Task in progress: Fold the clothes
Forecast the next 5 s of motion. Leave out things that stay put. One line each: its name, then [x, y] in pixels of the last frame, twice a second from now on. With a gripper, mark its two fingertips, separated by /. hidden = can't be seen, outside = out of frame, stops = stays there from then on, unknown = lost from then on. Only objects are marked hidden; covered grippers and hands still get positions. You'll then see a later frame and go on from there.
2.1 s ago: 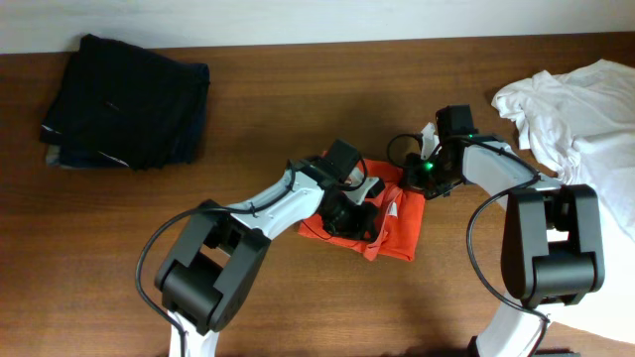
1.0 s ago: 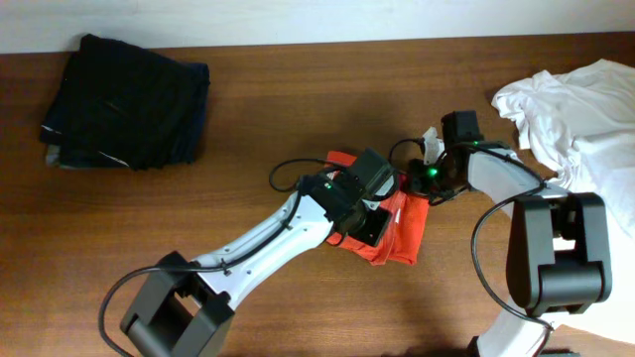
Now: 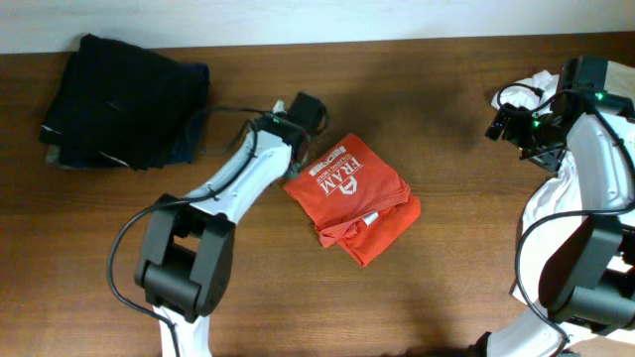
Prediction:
red t-shirt with white logo: [354, 198] [354, 198] [354, 198] [354, 198] [354, 198] [354, 198] [350, 197] [343, 194] [323, 186] [315, 181] [273, 146]
robot's left gripper: [267, 163]/[267, 163] [362, 231]/[362, 231] [343, 226]/[343, 226] [345, 230]/[345, 230] [335, 212]/[335, 212] [347, 247]/[347, 247] [367, 226]/[367, 226] [294, 224]/[294, 224] [267, 145]/[297, 149] [273, 200]/[299, 202] [280, 195]/[297, 196]

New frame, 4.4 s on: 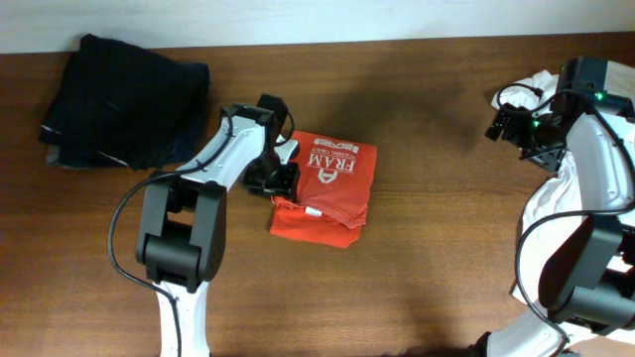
red t-shirt with white logo: [323, 188] [282, 153] [240, 117] [198, 81] [135, 73] [135, 82] [117, 85] [115, 86] [115, 87] [115, 89] [114, 94]
robot's left gripper: [275, 197]/[295, 200] [275, 196]/[300, 199] [274, 151]/[275, 151] [169, 58]/[170, 58] [92, 48]/[93, 48] [111, 81]/[112, 81] [2, 76]/[40, 62] [103, 153]/[103, 153] [100, 136]/[109, 122] [113, 107]/[113, 107] [73, 111]/[74, 109]

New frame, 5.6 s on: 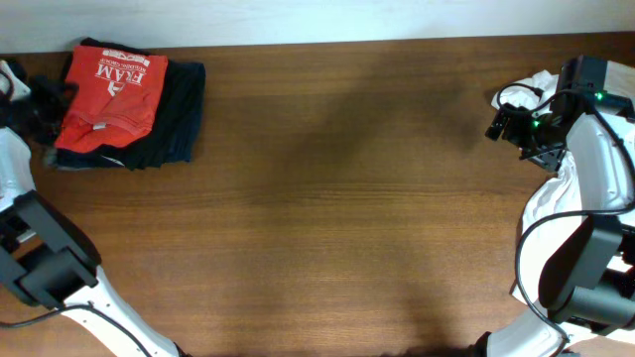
robot's left gripper: [78, 88]/[78, 88] [38, 96]/[38, 96] [113, 102]/[149, 66] [120, 108]/[154, 72] [119, 108]/[154, 72] [119, 108]/[154, 73] [119, 108]/[154, 73] [119, 108]/[154, 73] [119, 108]/[154, 73] [110, 109]/[173, 87] [164, 211]/[218, 209]
robot's right gripper: [488, 133]/[527, 156] [488, 133]/[527, 156] [488, 133]/[527, 156] [488, 133]/[527, 156] [526, 141]/[594, 148] [479, 240]/[538, 229] [441, 214]/[491, 208] [436, 222]/[488, 211] stops

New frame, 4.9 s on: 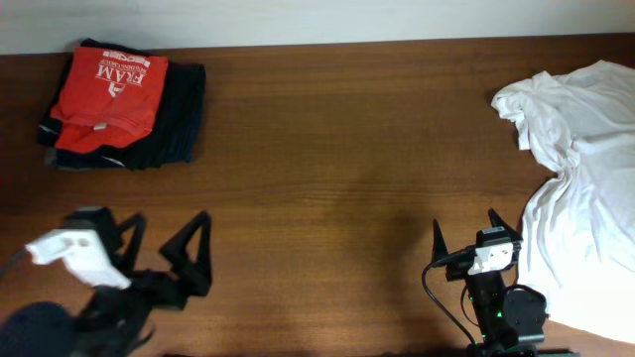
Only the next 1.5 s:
robot's left gripper: [144, 212]/[204, 209] [178, 222]/[223, 218] [179, 226]/[232, 229] [179, 224]/[233, 231]

